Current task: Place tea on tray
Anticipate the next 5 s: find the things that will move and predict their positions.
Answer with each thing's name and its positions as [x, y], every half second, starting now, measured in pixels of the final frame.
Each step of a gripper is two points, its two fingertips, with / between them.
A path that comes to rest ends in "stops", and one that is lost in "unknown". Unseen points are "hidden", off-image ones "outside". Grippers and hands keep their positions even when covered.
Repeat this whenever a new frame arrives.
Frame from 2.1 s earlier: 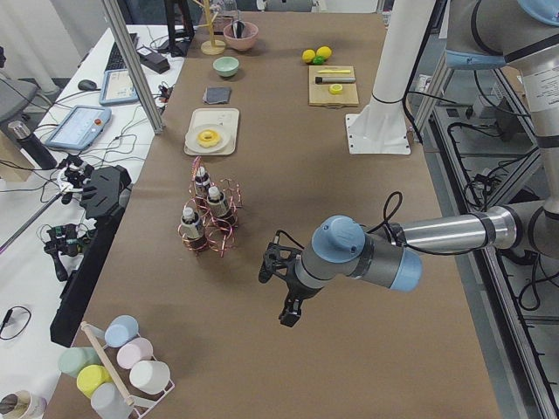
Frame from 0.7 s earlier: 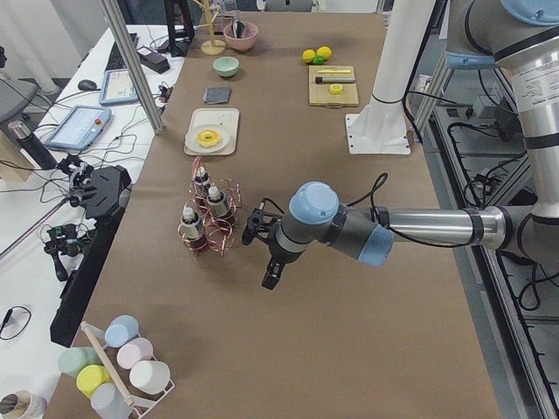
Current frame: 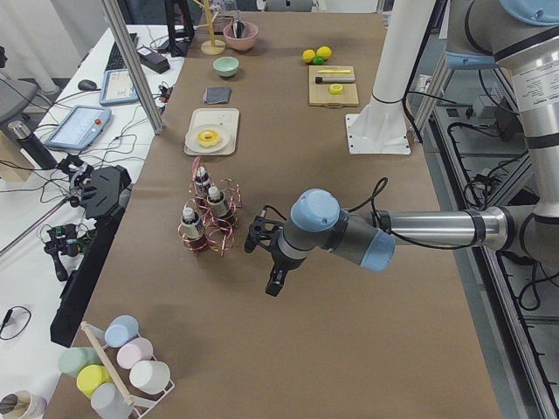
robot's left gripper: [269, 290]/[279, 261] [270, 290]/[280, 260] [270, 287]/[280, 258] [273, 284]/[283, 256] [279, 283]/[288, 254] [278, 283]/[288, 254] [277, 281]/[286, 252] [264, 256]/[271, 228] [245, 224]/[251, 200] [223, 209]/[231, 189] [215, 204]/[222, 186]

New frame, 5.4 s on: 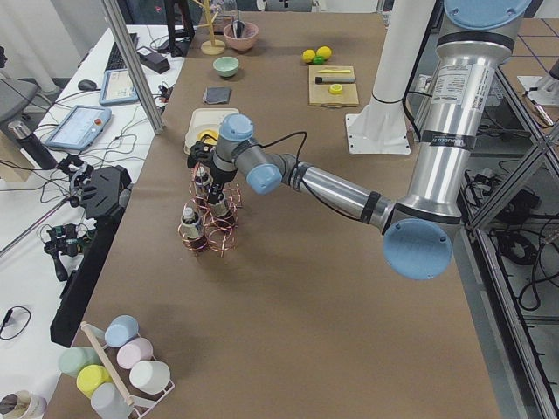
tea bottle with white cap: [221, 209] [221, 208] [221, 206] [221, 194] [228, 169] [245, 135] [261, 116] [270, 114] stops
robot's left gripper: [212, 203]/[220, 186] [212, 200]/[216, 189] [213, 196]/[215, 189] [215, 178]/[218, 171] [215, 152]/[219, 146] [238, 113]/[240, 107] [257, 94]/[257, 89] [272, 96]/[272, 91] [271, 100]/[270, 96] [271, 101]/[271, 95] [265, 106]/[266, 93]
robot's right gripper: [284, 13]/[279, 8] [284, 13]/[279, 8] [285, 13]/[280, 8] [285, 13]/[280, 8] [285, 14]/[280, 8] [285, 13]/[280, 8] [285, 13]/[280, 8] [285, 14]/[280, 8] [285, 14]/[281, 8] [282, 13]/[278, 7] [274, 20]/[272, 14]

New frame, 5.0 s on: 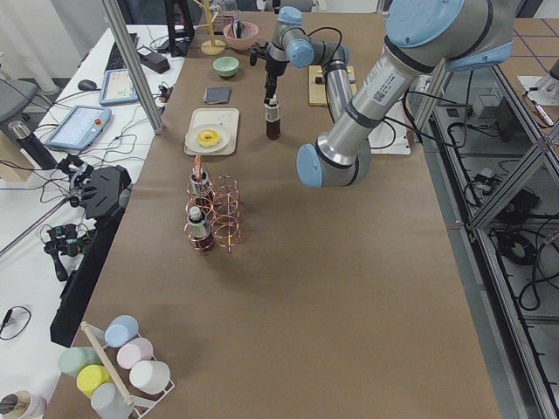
tea bottle with white cap: [273, 118] [273, 118] hidden hidden hidden hidden hidden [227, 96] [215, 98] stops
robot's left gripper: [266, 105]/[267, 92] [255, 129]/[260, 115] [241, 158]/[250, 144] [239, 190]/[251, 173] [241, 195]/[253, 177] stops
robot's right gripper: [275, 19]/[273, 14] [269, 41]/[269, 36] [278, 68]/[280, 61] [281, 90]/[283, 80] [273, 105]/[275, 94] [271, 107]/[272, 101] [263, 97]/[263, 93] [225, 84]/[226, 79] [210, 86]/[210, 81] stops

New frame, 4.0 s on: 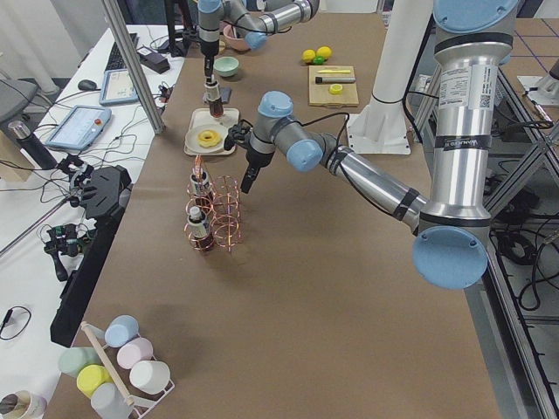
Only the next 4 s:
robot's left gripper: [244, 192]/[254, 174] [244, 192]/[254, 173] [245, 192]/[255, 173] [260, 192]/[268, 171] [272, 216]/[280, 192] [267, 254]/[276, 227] [268, 270]/[276, 243] [264, 276]/[270, 247] [259, 283]/[265, 254]
robot's right gripper: [210, 86]/[210, 81] [209, 88]/[209, 84] [207, 87]/[209, 78] [223, 65]/[225, 56] [250, 35]/[250, 26] [268, 18]/[264, 9] [273, 14]/[269, 6] stops

